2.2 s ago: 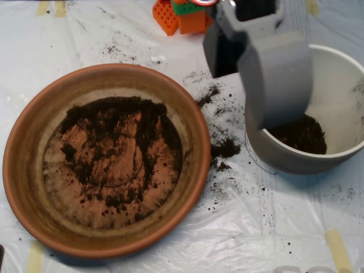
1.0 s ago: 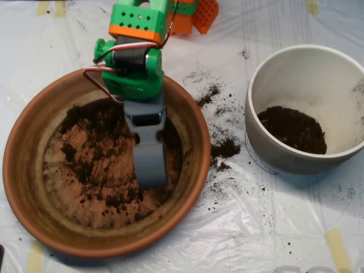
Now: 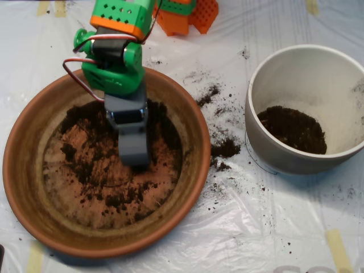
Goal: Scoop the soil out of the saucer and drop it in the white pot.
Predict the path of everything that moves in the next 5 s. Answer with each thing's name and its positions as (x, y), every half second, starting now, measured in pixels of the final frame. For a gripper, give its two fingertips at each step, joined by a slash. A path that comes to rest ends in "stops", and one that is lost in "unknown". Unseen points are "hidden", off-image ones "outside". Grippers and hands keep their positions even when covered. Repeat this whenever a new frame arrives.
gripper: (132, 141)/(130, 112) (138, 141)/(135, 120) (138, 148)/(135, 133) (146, 132)/(146, 132) (194, 92)/(194, 92) (271, 73)/(271, 73) (322, 75)/(280, 75) (305, 51)/(269, 55) (243, 28)/(238, 31) (237, 51)/(237, 51) (242, 79)/(242, 79)

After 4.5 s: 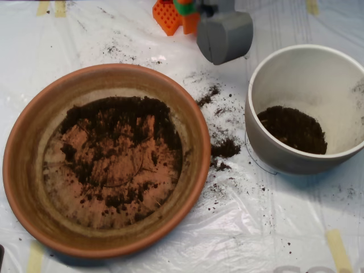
gripper: (237, 51)/(237, 51) (242, 79)/(242, 79) (238, 85)/(237, 85) stops

